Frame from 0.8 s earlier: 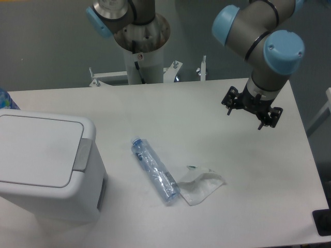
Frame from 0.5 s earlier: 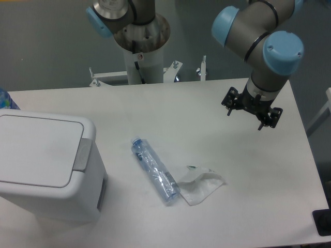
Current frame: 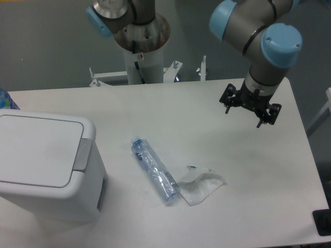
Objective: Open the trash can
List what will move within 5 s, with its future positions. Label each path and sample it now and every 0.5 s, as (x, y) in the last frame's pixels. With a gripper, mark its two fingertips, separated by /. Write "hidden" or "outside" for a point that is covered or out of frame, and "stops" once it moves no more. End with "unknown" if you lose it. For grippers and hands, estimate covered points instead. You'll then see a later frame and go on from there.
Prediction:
gripper: (256, 126)/(227, 113) (246, 126)/(215, 118) (222, 138)/(190, 127) (191, 141)/(155, 129) (172, 145)/(134, 134) (149, 163)/(109, 155) (129, 172)/(89, 164) (127, 168)/(88, 159) (132, 168)/(93, 161) (130, 167)/(91, 160) (125, 167)/(86, 160)

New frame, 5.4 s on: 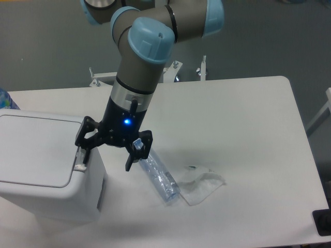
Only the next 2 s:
white trash can lid: (36, 150) (3, 129) stops
gripper: (125, 169)/(86, 162) (125, 170)/(86, 163) (127, 171)/(87, 163) (207, 171)/(169, 171) (280, 150)/(246, 151)

